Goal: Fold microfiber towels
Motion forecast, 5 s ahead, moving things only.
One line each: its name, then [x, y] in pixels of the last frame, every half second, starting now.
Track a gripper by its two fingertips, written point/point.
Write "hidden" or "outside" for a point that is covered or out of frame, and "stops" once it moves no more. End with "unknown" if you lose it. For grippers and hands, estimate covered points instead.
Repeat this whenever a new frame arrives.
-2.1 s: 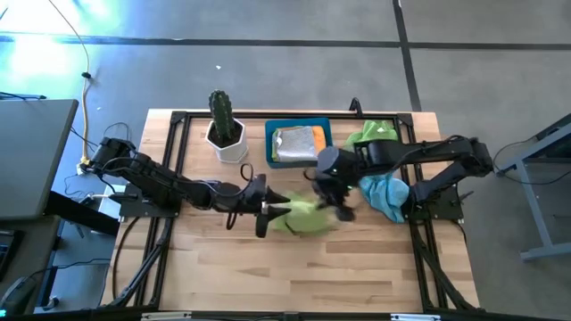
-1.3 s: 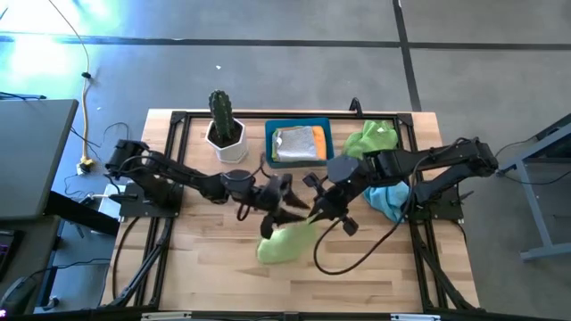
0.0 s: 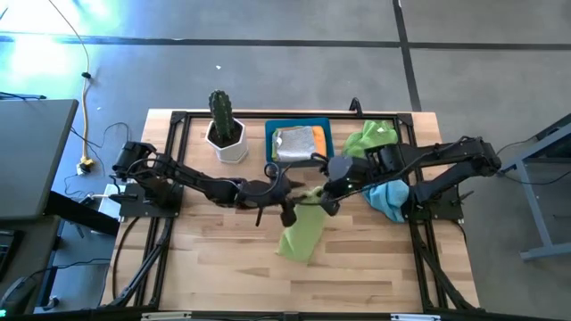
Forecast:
light green microfiber towel: [303, 227] [312, 209] [315, 200] [314, 199] [307, 201] [292, 203] [287, 203] stops
robot's left gripper: [307, 187]/[310, 196] [304, 196]/[306, 206] [305, 216]/[304, 226] [299, 221]/[299, 230] [286, 223]/[286, 232] [260, 212]/[258, 221] [278, 218]/[278, 228] [290, 227]/[293, 236] [297, 227]/[300, 235] [298, 223]/[300, 232] [294, 223]/[295, 228]
robot's right gripper: [318, 196]/[318, 196] [335, 187]/[335, 187] [329, 166]/[329, 166] [328, 162]/[328, 162] [326, 178]/[329, 174] [330, 198]/[329, 189] [333, 208]/[330, 200] [329, 202]/[326, 194] [319, 206]/[318, 199] stops

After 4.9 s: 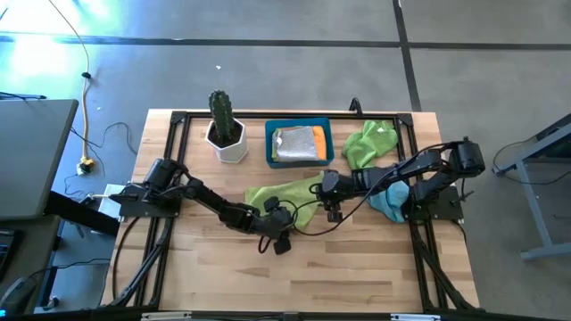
light green microfiber towel: [286, 203] [287, 214] [293, 215] [291, 215] stops
robot's left gripper: [294, 222]/[296, 230] [294, 235]/[294, 235] [278, 223]/[278, 223] [278, 213]/[278, 214] [278, 213]/[278, 213] [278, 214]/[278, 214] [275, 216]/[277, 222] [274, 204]/[277, 212] [283, 224]/[283, 233] [279, 229]/[279, 238] [279, 226]/[279, 231]
robot's right gripper: [318, 206]/[318, 198] [323, 207]/[322, 199] [330, 216]/[328, 208] [333, 222]/[330, 215] [333, 223]/[331, 215] [333, 217]/[333, 215] [333, 220]/[333, 218] [334, 222]/[334, 215] [331, 220]/[329, 213] stops

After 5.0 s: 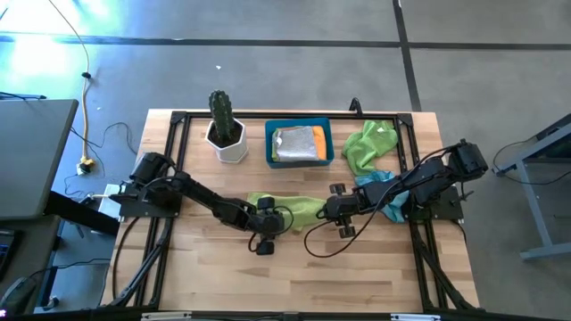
light green microfiber towel: [288, 212] [288, 212] [288, 212] [288, 213] [298, 212] [307, 203] [302, 197] [301, 190] [300, 183] [303, 199] [307, 231]
robot's left gripper: [279, 226]/[279, 231] [278, 227]/[278, 227] [281, 229]/[281, 230] [282, 234]/[282, 234] [285, 217]/[285, 217] [292, 190]/[292, 190] [290, 206]/[290, 207] [285, 194]/[285, 194] [280, 155]/[280, 155] [279, 224]/[279, 224] [288, 262]/[287, 262]
robot's right gripper: [330, 219]/[329, 212] [331, 223]/[329, 215] [328, 219]/[328, 216] [329, 215]/[329, 215] [327, 199]/[327, 199] [335, 176]/[335, 176] [341, 177]/[341, 177] [340, 178]/[340, 178] [338, 147]/[338, 147] [344, 208]/[344, 208] [338, 231]/[338, 231]

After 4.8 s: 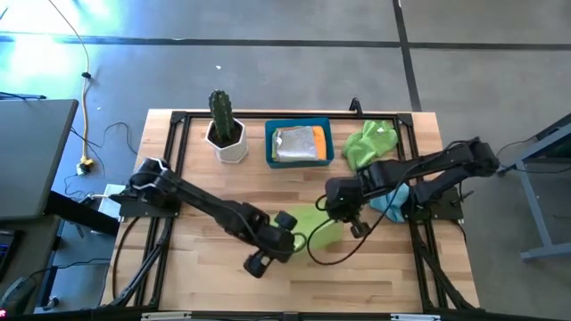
robot's left gripper: [282, 251]/[282, 251] [289, 257]/[289, 257] [285, 235]/[285, 235] [283, 226]/[283, 226] [279, 220]/[279, 220] [275, 220]/[276, 223] [260, 208]/[262, 216] [278, 229]/[278, 237] [267, 240]/[267, 248] [274, 233]/[274, 240] [275, 232]/[275, 239]
robot's right gripper: [336, 222]/[336, 222] [336, 236]/[336, 236] [332, 221]/[332, 221] [328, 213]/[328, 213] [327, 208]/[327, 208] [327, 208]/[326, 204] [328, 211]/[329, 204] [327, 211]/[329, 204] [333, 218]/[337, 213] [338, 222]/[345, 217] [338, 224]/[349, 220]

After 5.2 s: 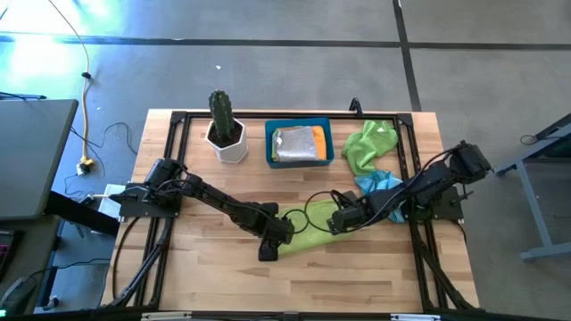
light green microfiber towel: [310, 227] [313, 226] [319, 224] [325, 223] [326, 224] [318, 226] [313, 226] stops
robot's left gripper: [275, 231]/[275, 239] [277, 230]/[277, 237] [281, 227]/[281, 234] [268, 218]/[269, 226] [265, 203]/[266, 212] [256, 192]/[257, 201] [252, 190]/[254, 199] [252, 191]/[253, 199] [261, 200]/[262, 209] [284, 220]/[285, 229] [296, 234]/[297, 242]
robot's right gripper: [337, 224]/[347, 220] [334, 222]/[340, 220] [345, 218]/[346, 218] [368, 213]/[368, 212] [344, 219]/[344, 219] [322, 226]/[322, 226] [309, 230]/[312, 228] [314, 213]/[320, 206] [343, 191]/[349, 184] [329, 208]/[334, 203] [322, 207]/[328, 199]

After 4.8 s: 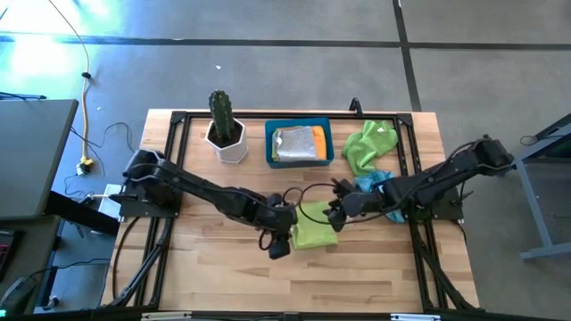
light green microfiber towel: [312, 226] [312, 226] [313, 225] [312, 224] [312, 222] [311, 220] [304, 208] [294, 165] [292, 147] stops
robot's left gripper: [290, 229]/[291, 237] [303, 231]/[305, 239] [299, 231]/[301, 238] [298, 229]/[300, 237] [298, 223]/[301, 230] [291, 229]/[295, 235] [279, 222]/[284, 228] [264, 192]/[269, 198] [246, 157]/[251, 164] [242, 146]/[248, 152] [241, 140]/[247, 146]
robot's right gripper: [323, 211]/[328, 205] [321, 206]/[325, 197] [315, 205]/[317, 195] [313, 214]/[313, 204] [314, 220]/[313, 212] [314, 213]/[314, 213] [308, 199]/[308, 198] [299, 163]/[299, 163] [298, 140]/[298, 140] [301, 132]/[301, 132] [296, 132]/[296, 125]

